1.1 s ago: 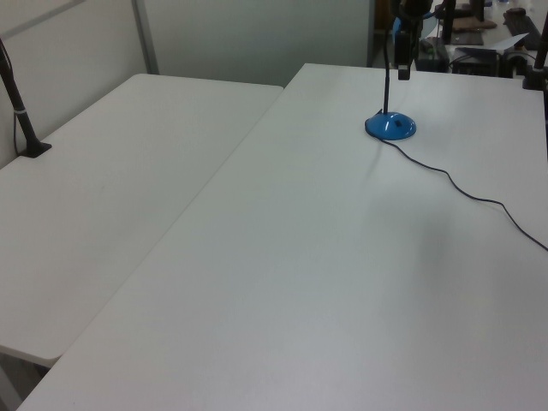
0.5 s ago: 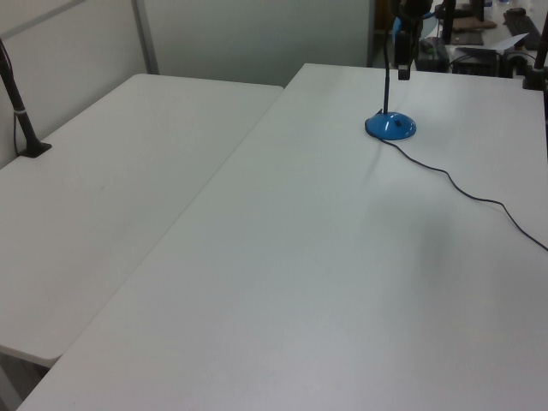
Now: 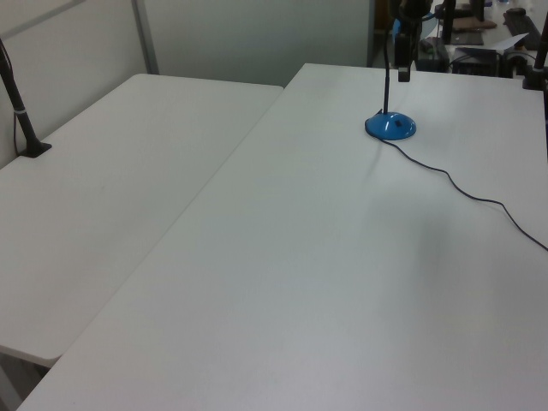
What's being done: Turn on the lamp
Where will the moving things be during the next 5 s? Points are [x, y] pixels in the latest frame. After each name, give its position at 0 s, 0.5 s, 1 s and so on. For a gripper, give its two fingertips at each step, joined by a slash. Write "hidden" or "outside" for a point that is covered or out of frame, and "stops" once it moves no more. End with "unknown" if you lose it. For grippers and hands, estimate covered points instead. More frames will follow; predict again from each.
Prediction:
gripper: [413, 61]/[405, 81] [409, 78]/[408, 81] [411, 81]/[411, 81] [419, 106]/[419, 106] [408, 125]/[407, 125] [402, 122]/[401, 122] [398, 115]/[398, 115] [395, 117]/[394, 117] [395, 115]/[394, 115] [396, 117]/[396, 117] [397, 119]/[397, 119]

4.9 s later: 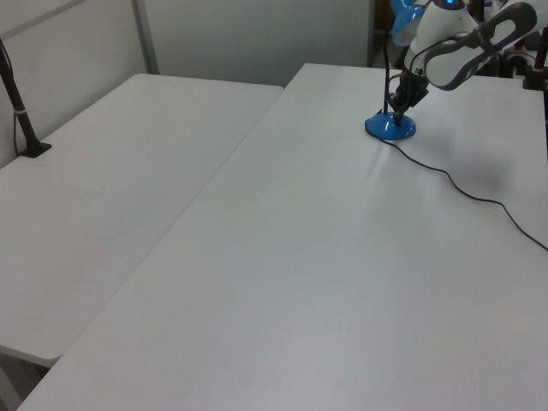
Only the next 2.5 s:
gripper: [397, 118]/[397, 118] [398, 120]/[398, 120] [397, 121]/[397, 121] [397, 123]/[396, 123] [389, 145]/[389, 145] [404, 109]/[404, 111]

